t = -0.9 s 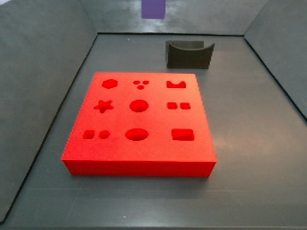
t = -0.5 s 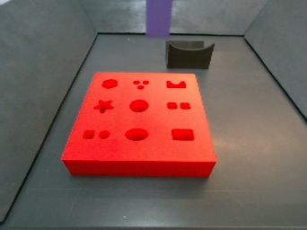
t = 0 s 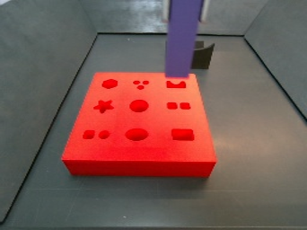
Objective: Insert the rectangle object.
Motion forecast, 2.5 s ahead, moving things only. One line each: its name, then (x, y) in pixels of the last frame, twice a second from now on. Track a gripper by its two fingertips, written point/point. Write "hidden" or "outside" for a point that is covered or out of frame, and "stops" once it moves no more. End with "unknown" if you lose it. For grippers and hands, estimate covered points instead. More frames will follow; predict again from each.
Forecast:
purple rectangular block: (182, 34) (184, 58) (186, 82) (189, 106) (189, 108) (189, 110)
robot gripper: (166, 22)/(202, 23) (169, 48)/(204, 49) (172, 74)/(205, 76) (176, 101)/(206, 102) (176, 104)/(206, 105) (176, 106)/(206, 107)

